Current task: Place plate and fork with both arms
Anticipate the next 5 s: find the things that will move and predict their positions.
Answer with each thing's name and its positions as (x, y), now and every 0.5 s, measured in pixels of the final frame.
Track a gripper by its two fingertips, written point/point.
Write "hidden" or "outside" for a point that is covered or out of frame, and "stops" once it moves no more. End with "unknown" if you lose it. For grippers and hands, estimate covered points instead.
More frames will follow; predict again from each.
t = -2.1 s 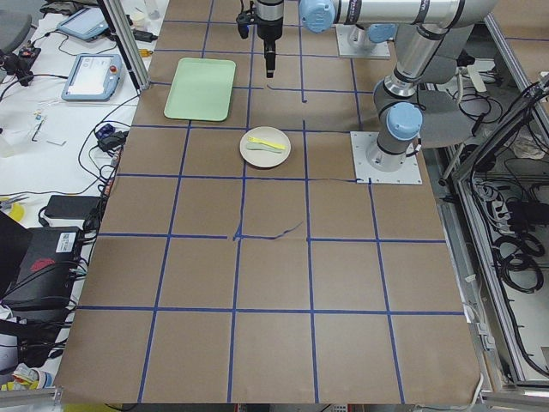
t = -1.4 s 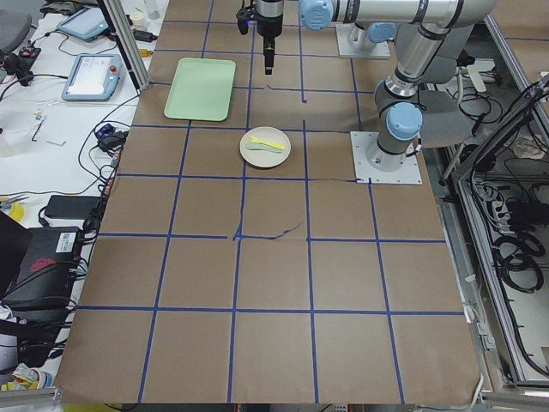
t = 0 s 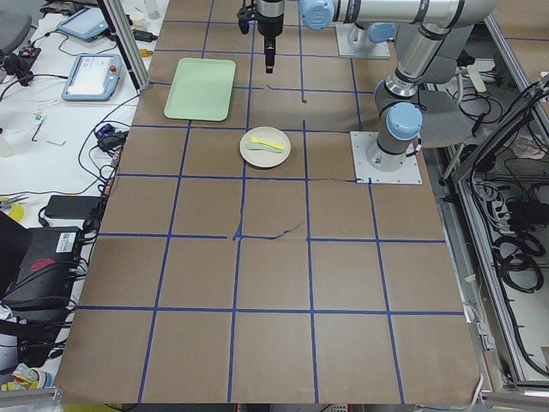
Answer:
round white plate: (265, 147) (265, 147) (265, 147) (265, 147) (264, 145) (260, 140) (241, 124) (216, 103) (198, 88) stops
yellow fork: (266, 142) (266, 142) (266, 142) (266, 142) (265, 141) (261, 137) (243, 121) (225, 105) hidden hidden (202, 83)
pale green spoon: (264, 148) (264, 148) (264, 148) (264, 148) (263, 146) (260, 142) (242, 126) (225, 110) hidden hidden (202, 88)
robot's left gripper: (269, 74)/(269, 57) (266, 97)/(267, 79) (267, 154)/(270, 137) (267, 173)/(270, 156) (266, 171)/(268, 163) (262, 164)/(262, 163) (237, 138)/(237, 137) (206, 113)/(206, 112) (197, 104)/(197, 103) (198, 108)/(198, 99) (210, 98)/(210, 81)

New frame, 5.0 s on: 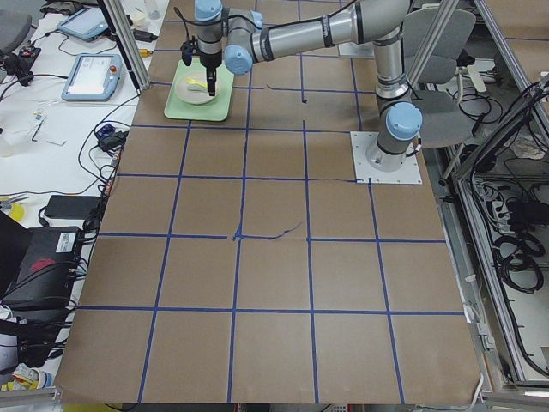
robot's left gripper: (212, 96)/(212, 79) (245, 69)/(244, 52) (266, 68)/(264, 51) stops
robot's right gripper: (262, 2)/outside (262, 2)/outside (252, 5)/outside (216, 30)/(218, 19) (197, 67)/(204, 57) (202, 84)/(207, 77) (204, 90)/(209, 83) (205, 89)/(208, 84) stops

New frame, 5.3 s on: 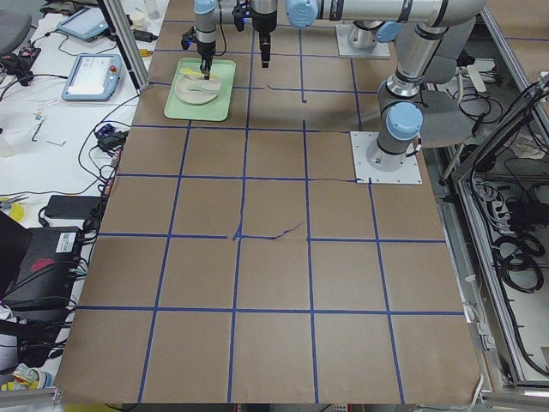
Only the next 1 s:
robot's right gripper: (206, 81)/(207, 80) (210, 67)/(210, 66) (215, 70)/(216, 64)

